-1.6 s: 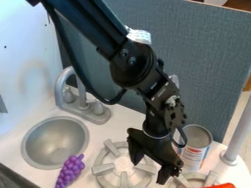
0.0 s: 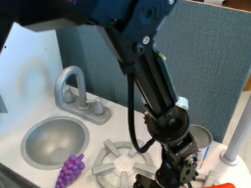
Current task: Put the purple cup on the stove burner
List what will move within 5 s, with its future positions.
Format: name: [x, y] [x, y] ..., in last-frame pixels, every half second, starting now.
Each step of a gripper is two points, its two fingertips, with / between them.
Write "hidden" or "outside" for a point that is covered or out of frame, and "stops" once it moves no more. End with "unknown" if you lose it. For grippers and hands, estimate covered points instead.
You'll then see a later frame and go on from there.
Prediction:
purple cup: hidden hidden [131, 187] [128, 180] [125, 167] [121, 154] [120, 149] [121, 154] [123, 156] stops
black robot gripper: outside outside outside outside outside outside [127, 151]/[132, 156] [129, 157]/[134, 162] [130, 157]/[139, 163] [130, 149]/[147, 157] [131, 141]/[155, 151]

